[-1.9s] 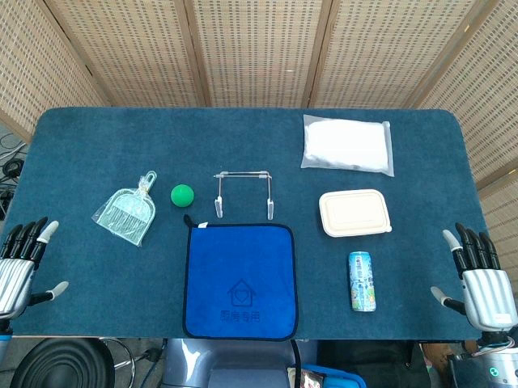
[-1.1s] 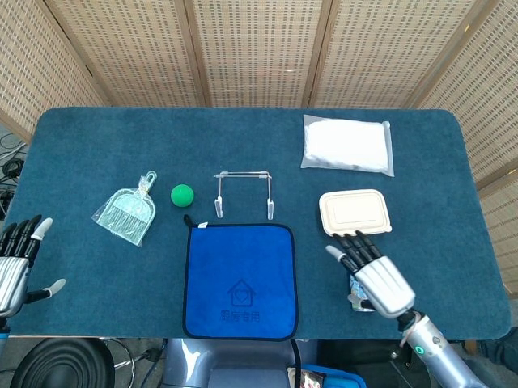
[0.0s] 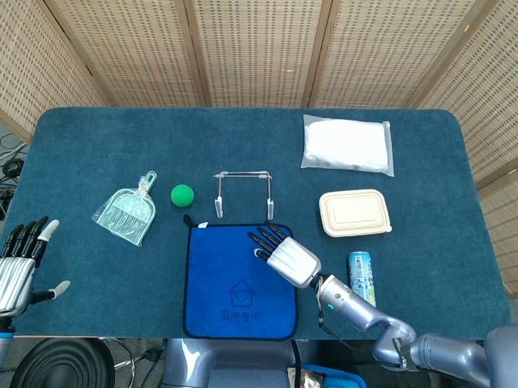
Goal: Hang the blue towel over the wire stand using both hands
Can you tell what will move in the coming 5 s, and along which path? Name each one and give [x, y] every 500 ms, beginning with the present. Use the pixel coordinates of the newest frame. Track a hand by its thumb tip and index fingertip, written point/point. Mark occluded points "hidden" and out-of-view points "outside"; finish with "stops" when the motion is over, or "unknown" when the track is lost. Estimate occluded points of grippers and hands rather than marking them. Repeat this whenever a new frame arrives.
left robot hand: [69, 282]/[57, 221] [69, 281]/[59, 221] [71, 282]/[61, 221] [71, 282]/[61, 221] [70, 282]/[60, 221] [79, 283]/[72, 222] [103, 280]/[112, 223] [145, 276]/[167, 249] [168, 280]/[194, 264] [185, 279]/[209, 264] [195, 277]/[217, 265]
right robot hand: [280, 273]/[256, 252] [288, 273]/[271, 258] [288, 275]/[272, 263] [281, 276]/[263, 264] [275, 273]/[258, 261] [274, 275]/[264, 268] [275, 273]/[265, 267] [277, 271]/[268, 264] stops

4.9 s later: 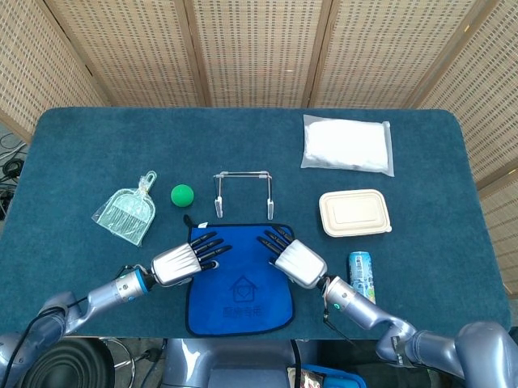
blue towel: [241, 280] [244, 279] [246, 278] [247, 277] [246, 265] [243, 239] [239, 213] [240, 194] [242, 181] [243, 181] [245, 185]
left robot hand: [194, 277]/[217, 265] [199, 276]/[218, 264] [205, 274]/[220, 264] [208, 270]/[220, 262] [212, 255]/[224, 248] [216, 223]/[229, 216] [220, 187]/[233, 180] [218, 168]/[230, 160] [215, 158]/[225, 149] [208, 160]/[218, 152] [197, 167]/[206, 158]
right robot hand: [280, 269]/[270, 263] [283, 269]/[274, 263] [285, 269]/[275, 262] [285, 269]/[275, 261] [282, 256]/[268, 244] [277, 228]/[265, 218] [270, 196]/[259, 186] [272, 176]/[264, 164] [276, 163]/[271, 151] [282, 167]/[277, 156] [291, 173]/[286, 163]

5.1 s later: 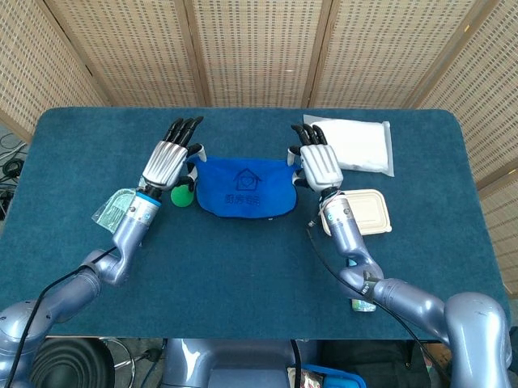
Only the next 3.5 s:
left robot hand: [195, 168]/[204, 160] [197, 173]/[206, 166] [193, 172]/[201, 166] [191, 175]/[200, 167] [191, 184]/[199, 141] [175, 186]/[180, 131] [138, 212]/[136, 153] [77, 270]/[55, 209]
right robot hand: [294, 174]/[290, 164] [301, 180]/[296, 171] [298, 181]/[293, 171] [295, 179]/[288, 168] [296, 187]/[289, 154] [316, 193]/[310, 148] [369, 226]/[373, 172] [399, 280]/[412, 225]

